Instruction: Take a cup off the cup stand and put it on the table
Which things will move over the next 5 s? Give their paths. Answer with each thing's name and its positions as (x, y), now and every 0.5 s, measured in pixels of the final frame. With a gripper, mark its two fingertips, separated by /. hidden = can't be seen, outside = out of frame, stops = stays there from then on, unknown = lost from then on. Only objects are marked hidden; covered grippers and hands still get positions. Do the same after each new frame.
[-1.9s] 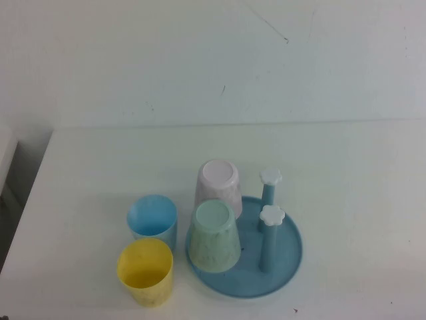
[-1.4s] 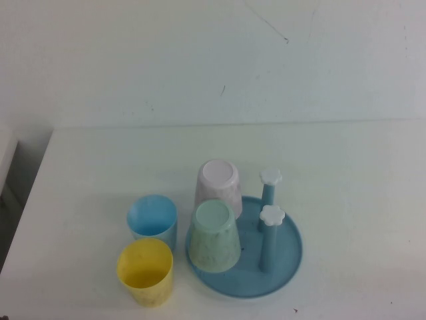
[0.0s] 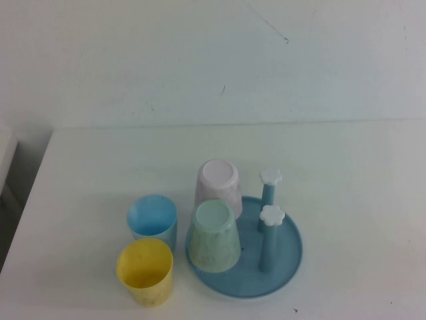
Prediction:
green plastic cup: (214, 237) (214, 237) (214, 237) (214, 237) (214, 237) (240, 215) (282, 180) (324, 144) (398, 95) (425, 77) (425, 87)
robot's left gripper: outside outside outside (111, 216)/(111, 216) (201, 224)/(204, 227) (200, 210)/(239, 234) (201, 208)/(233, 228) (252, 120)/(292, 136) (350, 77)/(402, 82) (401, 68)/outside outside

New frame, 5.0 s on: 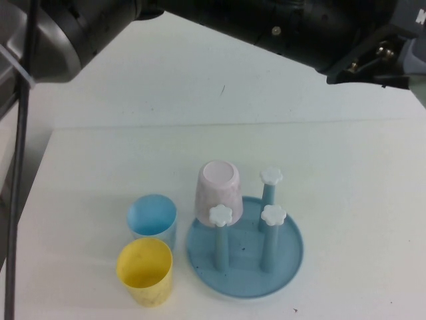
green plastic cup: (425, 87) hidden (418, 159) (387, 176) (356, 193) (337, 203) stops
robot's left gripper: outside (423, 88)/outside (268, 48)/(271, 49) (138, 212)/(138, 212) (97, 297)/(97, 297) (97, 298)/(97, 298) (72, 232)/(72, 232) (68, 280)/(68, 280) (72, 293)/(72, 293) (70, 308)/(70, 308) (59, 313)/(59, 313)
robot's right gripper: outside outside outside (377, 250)/(377, 248) (341, 219)/(342, 218) (335, 205)/(346, 192) (350, 147)/(352, 145) outside outside outside outside

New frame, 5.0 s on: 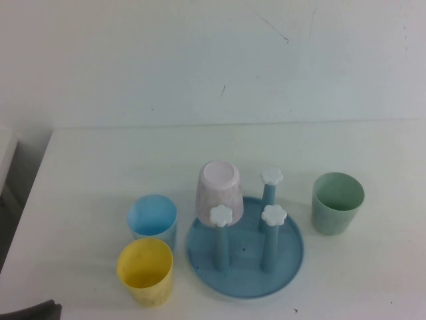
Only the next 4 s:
robot's left gripper: (59, 313)/(59, 313) outside outside stops

